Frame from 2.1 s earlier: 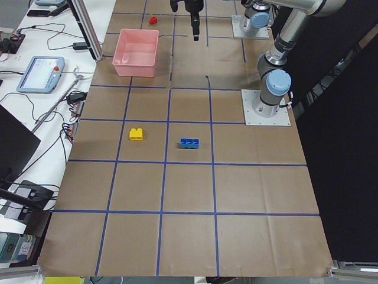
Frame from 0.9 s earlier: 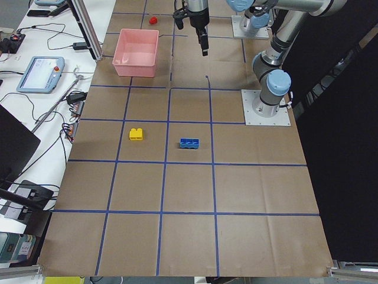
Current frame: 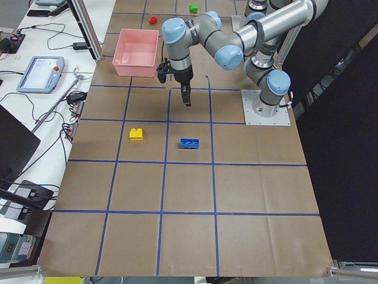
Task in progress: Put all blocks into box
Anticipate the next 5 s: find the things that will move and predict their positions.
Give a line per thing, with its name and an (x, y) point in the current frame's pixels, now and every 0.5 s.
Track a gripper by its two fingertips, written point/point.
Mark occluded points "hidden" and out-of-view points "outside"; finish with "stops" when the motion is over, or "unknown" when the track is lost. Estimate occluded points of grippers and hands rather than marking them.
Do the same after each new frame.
blue block: (189, 144) (189, 144) (189, 144) (187, 140) (185, 134) (179, 125) (155, 91) (141, 67) (135, 56) (133, 61) (133, 62)
robot's left gripper: (189, 106)/(189, 92) (182, 132)/(183, 116) (189, 144)/(190, 129) (189, 149)/(190, 134) (188, 147)/(188, 140) (176, 128)/(178, 122) (149, 92)/(152, 87) (138, 65)/(140, 61) (132, 55)/(133, 51) (133, 56)/(136, 48) (136, 75)/(141, 64)
robot's right gripper: outside outside outside outside (192, 8)/(191, 2) (193, 13)/(192, 7) (194, 13)/(193, 8) (194, 12)/(193, 8) (187, 4)/outside outside (162, 0)/outside

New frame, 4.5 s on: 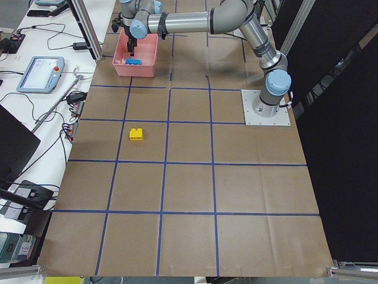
yellow block: (136, 134) (136, 134) (136, 134) (136, 134) (136, 134) (136, 134) (137, 131) (137, 129) (135, 106) (135, 83) (136, 63)
robot's left gripper: (133, 57)/(136, 48) (136, 77)/(141, 66) (139, 108)/(143, 95) (136, 136)/(139, 122) (135, 142)/(138, 128) (136, 142)/(138, 129) (139, 140)/(140, 131) (139, 137)/(140, 128) (137, 116)/(139, 107) (136, 79)/(138, 71) (139, 54)/(139, 47)
robot's right gripper: outside (161, 1)/outside (146, 27)/(148, 21) (140, 42)/(143, 36) (141, 32)/(145, 25) (143, 13)/(144, 6) (145, 9)/(141, 3) (146, 16)/(141, 11) (151, 24)/(146, 19) (154, 26)/(149, 22) (152, 24)/(150, 23)

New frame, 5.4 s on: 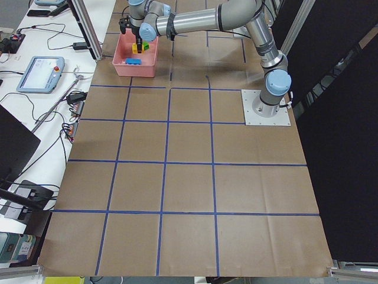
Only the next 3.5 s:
yellow block: (138, 48) (141, 53) (145, 58) (149, 63) stops
red block: hidden hidden hidden (141, 27) (146, 43) (151, 58) stops
robot's left gripper: (140, 53)/(139, 46) (146, 52)/(145, 41) (159, 49)/(159, 38) (172, 41)/(173, 29) (172, 35)/(174, 23) (174, 36)/(176, 25) stops
robot's right gripper: (150, 20)/(148, 18) (142, 11)/(141, 8) (137, 13)/(137, 10) (137, 28)/(138, 26) (137, 40)/(140, 35) (142, 31)/(146, 24) (160, 8)/outside outside

